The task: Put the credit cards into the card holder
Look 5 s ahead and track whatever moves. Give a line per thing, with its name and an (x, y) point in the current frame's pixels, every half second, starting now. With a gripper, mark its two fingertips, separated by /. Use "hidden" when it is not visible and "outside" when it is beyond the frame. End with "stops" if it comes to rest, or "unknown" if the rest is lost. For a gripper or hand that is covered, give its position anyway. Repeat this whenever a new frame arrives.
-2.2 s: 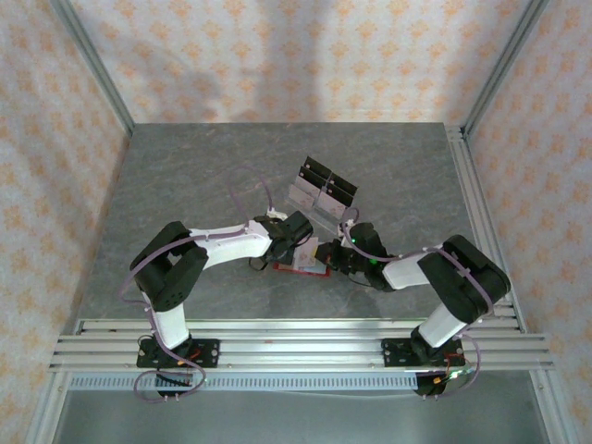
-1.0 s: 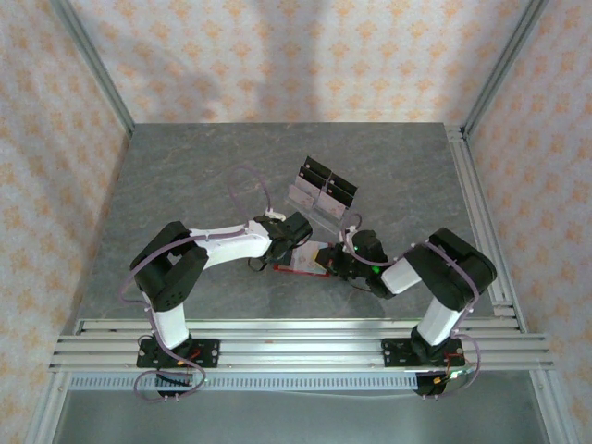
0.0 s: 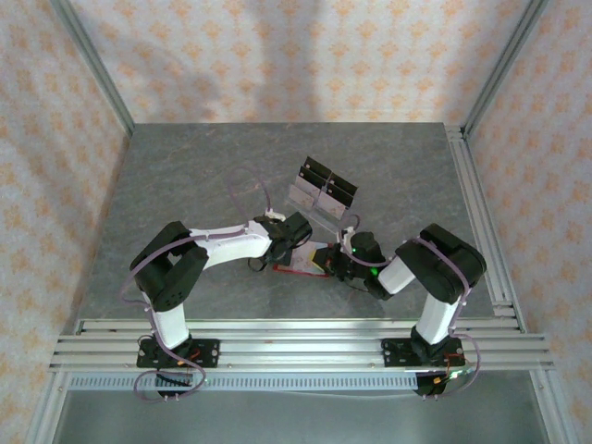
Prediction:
red card holder: (302, 257) (302, 257) (302, 257) (307, 259) (317, 257) (317, 257) (317, 257) (314, 257) stops
robot's right gripper: (310, 258)/(310, 258) (308, 258)/(308, 258) (304, 252)/(308, 257) (309, 255)/(317, 260) (318, 244)/(329, 248) (330, 253)/(331, 253) (328, 255)/(328, 255) (322, 255)/(322, 255) (312, 253)/(312, 253) (309, 248)/(309, 248) (313, 253)/(313, 253)

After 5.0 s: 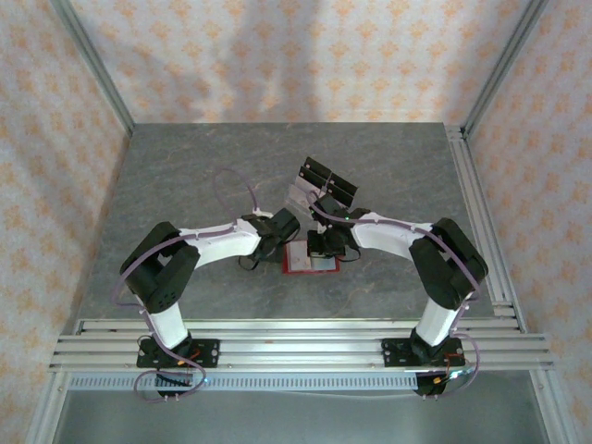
pale pink credit card: (301, 255) (298, 256) (293, 255) stops
robot's right gripper: (313, 253)/(313, 253) (311, 256)/(311, 256) (303, 255)/(303, 255) (301, 253)/(307, 253) (306, 250)/(308, 250) (298, 253)/(299, 253) (303, 237)/(315, 237) (308, 244)/(320, 243) (305, 246)/(317, 245) (298, 246)/(310, 247) (304, 239)/(317, 238)

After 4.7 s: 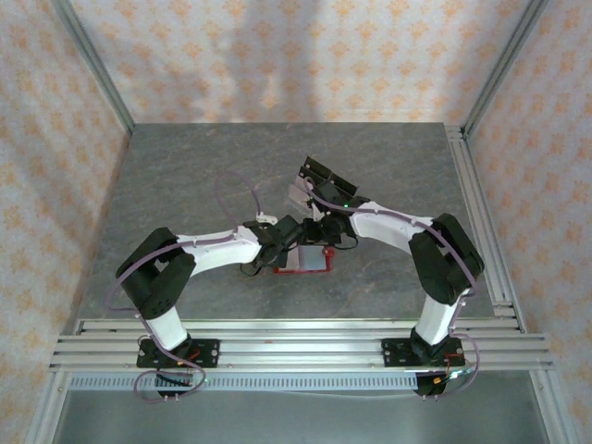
robot's left gripper: (242, 249)/(274, 254) (242, 247)/(274, 252) (242, 247)/(274, 252) (246, 243)/(279, 246) (254, 247)/(287, 250) (259, 255)/(293, 259) (267, 254)/(300, 258) stops

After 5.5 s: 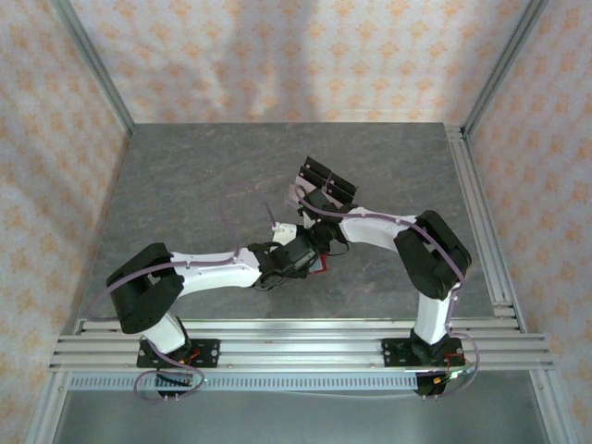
robot's right gripper: (288, 249)/(303, 251) (288, 249)/(303, 251) (286, 245)/(301, 247) (284, 244)/(298, 246) (283, 246)/(298, 249) (284, 246)/(298, 249) (289, 235)/(303, 239) (295, 234)/(310, 238) (296, 241)/(312, 245) (294, 244)/(308, 248) (291, 248)/(305, 251)

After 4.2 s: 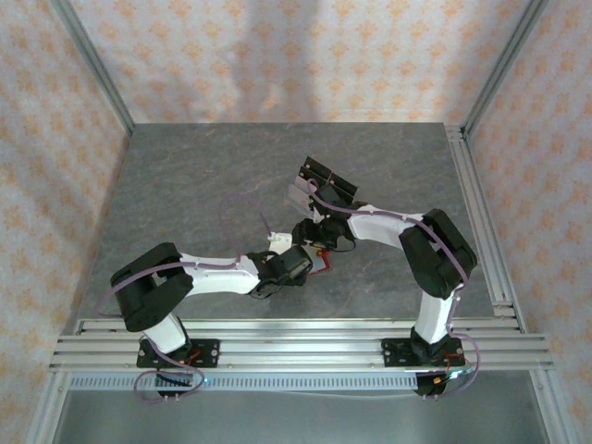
red card holder: (300, 262) (298, 263) (293, 265) (290, 267) (288, 267) (288, 267) (296, 264) (302, 260) stops
robot's left gripper: (266, 263)/(298, 266) (265, 262)/(297, 266) (253, 253)/(287, 255) (226, 251)/(261, 247) (217, 252)/(252, 247) (216, 257)/(251, 252) (226, 253)/(260, 251) (233, 246)/(267, 245) (228, 233)/(263, 227) stops
robot's right gripper: (295, 242)/(310, 245) (294, 244)/(308, 248) (288, 251)/(302, 253) (265, 255)/(280, 257) (258, 258)/(273, 260) (271, 254)/(287, 255) (293, 255)/(308, 258) (293, 231)/(308, 233) (317, 186)/(332, 184) (328, 199)/(338, 195) (326, 202)/(335, 198)

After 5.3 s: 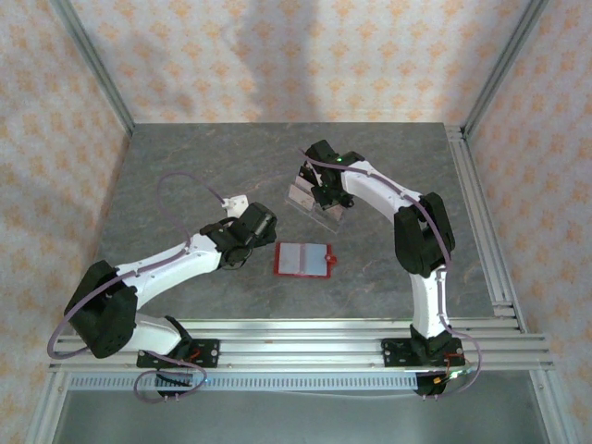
pale pink credit card: (330, 208) (328, 216) (325, 223) (320, 240) (314, 243) (310, 248) (309, 250) (307, 252) (307, 254) stops
robot's left gripper: (230, 232)/(264, 225) (231, 233)/(264, 225) (233, 230)/(267, 225) (244, 236)/(277, 240) (252, 246)/(283, 255) stops
robot's right gripper: (328, 202)/(332, 200) (328, 200)/(328, 200) (326, 186)/(326, 186) (327, 235)/(327, 235) (320, 241)/(320, 241) (317, 246)/(317, 246) (314, 249)/(314, 249) (313, 249)/(313, 249) (314, 251)/(314, 251) stops

